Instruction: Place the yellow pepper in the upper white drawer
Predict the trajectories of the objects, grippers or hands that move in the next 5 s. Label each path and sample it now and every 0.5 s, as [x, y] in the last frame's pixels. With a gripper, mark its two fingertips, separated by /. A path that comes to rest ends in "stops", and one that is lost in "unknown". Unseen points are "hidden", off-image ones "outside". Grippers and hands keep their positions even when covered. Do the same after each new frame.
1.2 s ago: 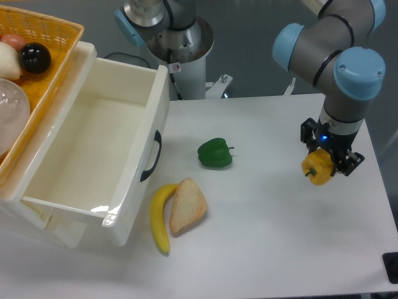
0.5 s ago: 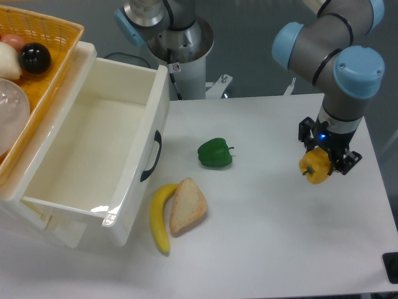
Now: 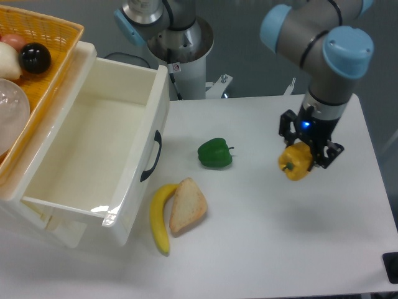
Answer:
yellow bell pepper: [296, 161] [260, 153] [225, 141] [175, 127] [142, 125] [115, 127] [101, 133] [98, 141] [97, 147] [96, 149] [94, 158]
gripper: [305, 165]/[290, 154] [270, 158]/[255, 147] [231, 145]/[215, 135] [182, 129]/[166, 119] [137, 127]/[123, 115] [115, 130]/[103, 117] [105, 139]/[94, 126] [103, 147]/[92, 134] [102, 153]/[92, 139] [101, 156]/[89, 140] [105, 160]/[88, 137]

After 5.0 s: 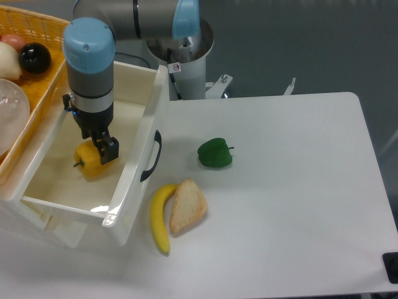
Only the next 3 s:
gripper: [105, 160]/[88, 137] [103, 160]/[85, 135] [122, 159]/[99, 135] [181, 151]/[149, 130] [261, 153]/[220, 139] [305, 156]/[268, 140] [321, 161]/[289, 144]

